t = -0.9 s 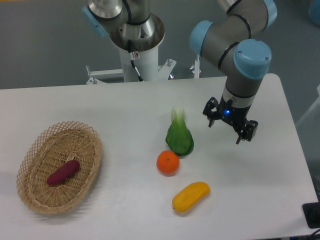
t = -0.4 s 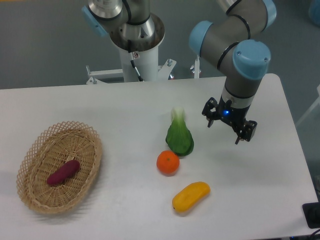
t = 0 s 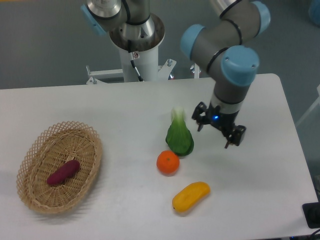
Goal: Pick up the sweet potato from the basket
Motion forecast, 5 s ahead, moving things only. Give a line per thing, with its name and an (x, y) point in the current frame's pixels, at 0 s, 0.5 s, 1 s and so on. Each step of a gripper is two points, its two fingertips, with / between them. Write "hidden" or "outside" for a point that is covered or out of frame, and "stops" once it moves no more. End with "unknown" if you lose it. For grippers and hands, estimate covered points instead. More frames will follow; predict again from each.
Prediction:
purple sweet potato: (63, 173) (63, 173) (63, 173) (63, 173) (63, 173) (63, 173) (64, 173) (67, 172) (110, 171) (167, 156) (212, 138)
gripper: (227, 145)/(202, 129) (184, 158)/(159, 143) (123, 173)/(101, 156) (81, 175)/(61, 157) (72, 179)/(54, 161) (73, 180)/(56, 163) (69, 175)/(62, 170) (71, 172)/(64, 167) (113, 173)/(105, 169) (174, 154)/(167, 151) (220, 138)/(212, 135)

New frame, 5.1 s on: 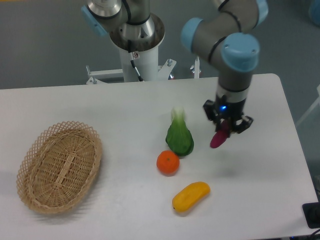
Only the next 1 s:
purple sweet potato: (222, 134) (242, 125) (248, 122)
gripper: (227, 134)/(220, 131) (251, 123)/(244, 119) (254, 123)/(247, 118)

